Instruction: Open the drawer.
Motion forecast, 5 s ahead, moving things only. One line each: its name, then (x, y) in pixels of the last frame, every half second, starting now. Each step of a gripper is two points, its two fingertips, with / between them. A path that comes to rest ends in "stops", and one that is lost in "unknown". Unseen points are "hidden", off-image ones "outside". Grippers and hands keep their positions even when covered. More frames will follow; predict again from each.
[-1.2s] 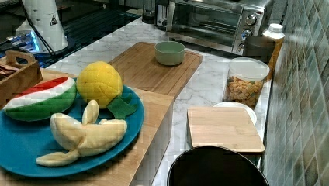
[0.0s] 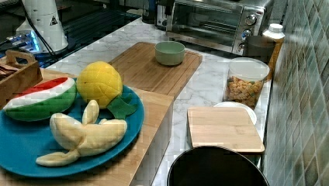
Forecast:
black robot gripper: (147, 16)/(168, 14) (141, 35)/(157, 29) (121, 54)/(140, 47) (113, 65)/(133, 60) (114, 71)/(133, 70) (114, 78)/(132, 79) (111, 83)/(127, 85) (108, 89)/(122, 91) (104, 94)/(118, 97) (116, 85)/(127, 88) (125, 76)/(134, 78)

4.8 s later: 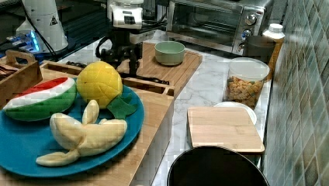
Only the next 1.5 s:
wooden drawer: (90, 103) (106, 89) (117, 79) (120, 77)
black robot gripper: (122, 80)/(132, 82) (128, 69)/(138, 71) (132, 62)/(143, 63) (133, 59)/(146, 61)

